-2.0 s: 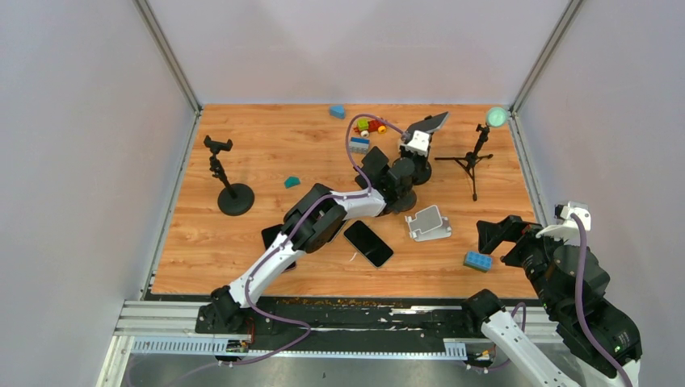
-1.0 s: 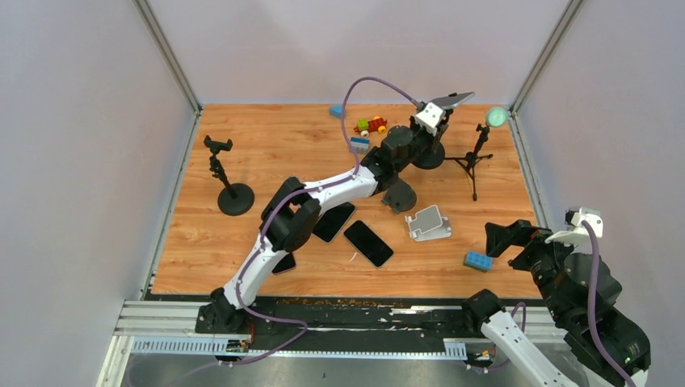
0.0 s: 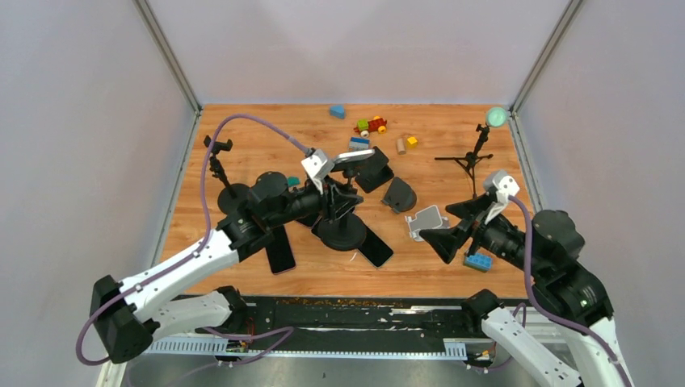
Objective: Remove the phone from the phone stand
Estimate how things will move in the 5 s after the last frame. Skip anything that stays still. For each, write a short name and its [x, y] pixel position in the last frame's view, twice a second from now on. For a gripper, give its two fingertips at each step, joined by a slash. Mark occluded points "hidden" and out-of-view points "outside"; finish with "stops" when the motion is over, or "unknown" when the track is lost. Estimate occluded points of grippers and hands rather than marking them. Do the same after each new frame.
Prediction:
silver-edged phone: [354, 157] [340, 199] [351, 210] [352, 214] [356, 215] [358, 213] [359, 213] [361, 211] [362, 205] [365, 200] [364, 194]
black round-base phone stand: [344, 214] [330, 253] [338, 265] [341, 267] [344, 268] [347, 267] [349, 267] [352, 264] [361, 257] [370, 256] [369, 241]
robot's left gripper: [359, 192]/[363, 198] [347, 234]/[350, 240] [359, 249]/[360, 255] [363, 254]/[362, 261] [366, 255]/[366, 261] [369, 254]/[369, 260] [371, 254]/[370, 261] [373, 251]/[372, 260] [376, 230]/[376, 257] [365, 212]/[374, 235] [375, 215]/[379, 222]
robot's right gripper: [421, 230]/[445, 206] [397, 224]/[412, 205] [377, 238]/[391, 210] [381, 240]/[391, 202] [370, 233]/[376, 207] [368, 227]/[372, 212] [369, 227]/[373, 213] [370, 225]/[373, 215] [374, 219]/[378, 209] [378, 215]/[382, 206] [376, 211]/[381, 203]

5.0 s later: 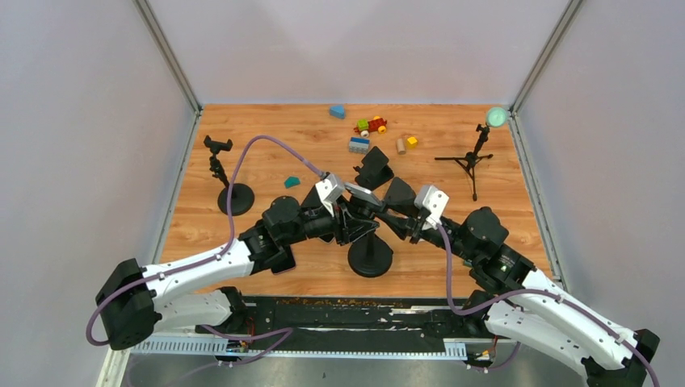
silver-edged phone: [364, 195] [368, 189] [380, 210] [378, 231] [375, 243] [373, 244] [372, 247] [367, 240] stops
black round-base phone stand: [369, 241] [373, 241] [358, 262] [348, 274] [344, 283] [341, 286] [341, 288] [361, 277] [373, 274] [381, 273] [363, 274]
robot's left gripper: [375, 215]/[379, 223] [381, 213]/[383, 217] [378, 236]/[380, 239] [373, 259]/[373, 260] [369, 272]/[369, 273] [366, 275]/[366, 276] [365, 279]/[365, 280] [371, 254]/[368, 278] [376, 248]/[375, 269] [380, 256]/[379, 266] [368, 260]/[368, 270]
robot's right gripper: [376, 211]/[381, 203] [381, 208]/[386, 200] [382, 249]/[396, 205] [377, 267]/[381, 222] [373, 274]/[373, 230] [363, 270]/[362, 230] [363, 274]/[357, 243] [359, 264]/[359, 234] [361, 260]/[363, 231] [362, 259]/[365, 231] [361, 265]/[364, 237]

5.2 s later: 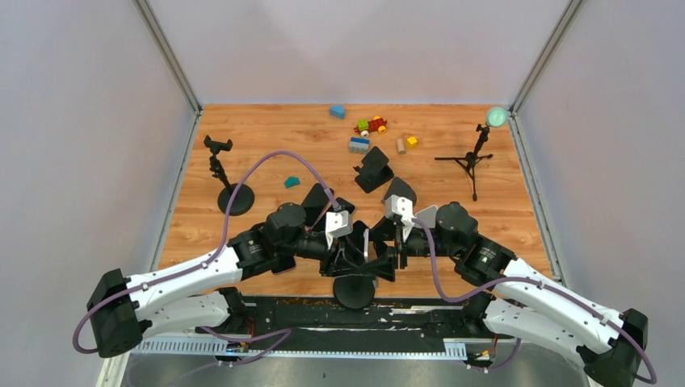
silver-edged phone: [367, 245] [368, 236] [376, 222] [368, 232] [361, 240] [361, 242] [362, 243] [363, 243] [365, 245] stops
robot's left gripper: [364, 260]/[365, 270] [364, 251]/[365, 261] [372, 231]/[374, 240] [359, 245]/[360, 254] [353, 244]/[357, 266] [360, 250]/[362, 273] [363, 250]/[364, 271] [366, 250]/[367, 274] [369, 264]/[369, 266] stops
robot's right gripper: [358, 265]/[361, 237] [355, 256]/[361, 229] [360, 233]/[373, 208] [356, 251]/[363, 224] [353, 262]/[356, 235] [353, 265]/[355, 237] [354, 265]/[356, 238] [354, 268]/[356, 241] [357, 266]/[359, 238] [362, 275]/[367, 242] [363, 271]/[367, 235]

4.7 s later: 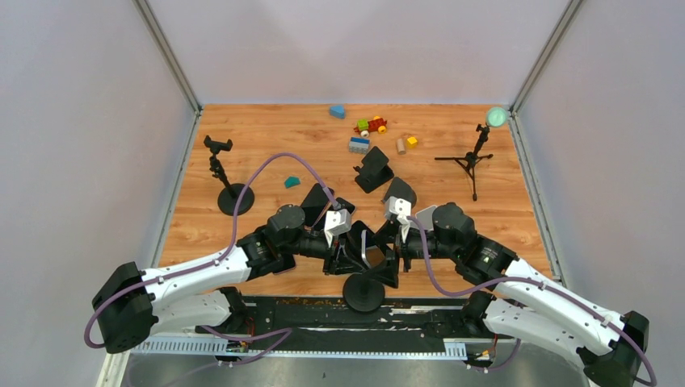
black round-base phone stand: [363, 278] [364, 278] [364, 278] [364, 275] [364, 272] [366, 269] [368, 269] [372, 271] [377, 272] stops
robot's left gripper: [369, 261]/[369, 268] [369, 261]/[369, 269] [369, 261]/[369, 269] [370, 260]/[369, 268] [371, 255]/[371, 264] [372, 256]/[372, 264] [373, 256]/[373, 264] [378, 257]/[378, 266] [384, 259]/[385, 268] stops
robot's right gripper: [362, 274]/[368, 241] [363, 270]/[365, 231] [359, 268]/[360, 238] [361, 268]/[361, 238] [364, 259]/[360, 230] [363, 258]/[358, 230] [363, 258]/[358, 230] [367, 265]/[362, 236] [367, 269]/[366, 239] [369, 272]/[370, 241] [370, 277]/[371, 246]

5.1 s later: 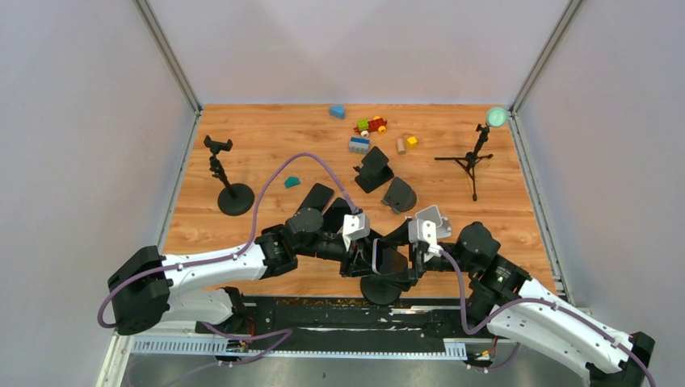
silver-edged phone: [378, 254] [379, 257] [384, 256] [391, 255] [391, 256] [390, 258] [390, 263] [390, 263] [391, 267] [391, 272] [391, 276]
black round-base phone stand: [380, 274] [380, 274] [380, 274] [380, 274] [380, 274] [380, 275] [380, 278] [380, 278] [380, 281] [379, 286] [379, 289]
robot's left gripper: [384, 260]/[385, 268] [384, 261]/[384, 270] [384, 260]/[384, 268] [384, 256]/[384, 265] [383, 256]/[384, 265] [382, 258]/[383, 267] [382, 260]/[382, 269] [381, 257]/[382, 266] [381, 258]/[381, 270] [382, 252]/[382, 280] [388, 264]/[386, 287]
robot's right gripper: [370, 278]/[371, 246] [368, 280]/[370, 249] [374, 277]/[379, 246] [378, 274]/[384, 243] [378, 274]/[384, 243] [374, 279]/[382, 247] [374, 281]/[383, 250] [376, 278]/[388, 248] [376, 281]/[385, 250] [376, 290]/[383, 257] [376, 293]/[382, 260]

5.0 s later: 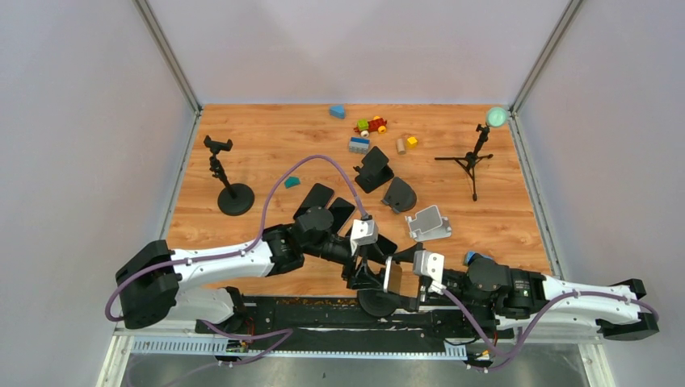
silver-edged phone: [391, 276] [387, 269] [380, 255] [354, 237] [345, 231] [342, 229] [344, 234] [346, 237] [349, 239] stops
black round-base phone stand: [379, 289] [381, 291] [369, 282] [346, 266] [341, 262] [341, 262] [346, 267] [348, 268] [350, 267] stops
robot's left gripper: [388, 264]/[386, 287] [389, 278]/[389, 278] [373, 259]/[373, 259] [347, 244]/[347, 244] [340, 243]/[340, 243] [338, 246]/[338, 246] [338, 238]/[348, 266] [348, 241]/[355, 267] [352, 244]/[357, 263] stops
robot's right gripper: [376, 293]/[382, 260] [374, 288]/[382, 256] [361, 269]/[369, 237] [343, 253]/[344, 223] [338, 252]/[335, 223] [336, 250]/[333, 226] [341, 257]/[336, 233] [342, 261]/[338, 236] [344, 261]/[340, 236] [347, 267]/[342, 235] [350, 264]/[347, 230]

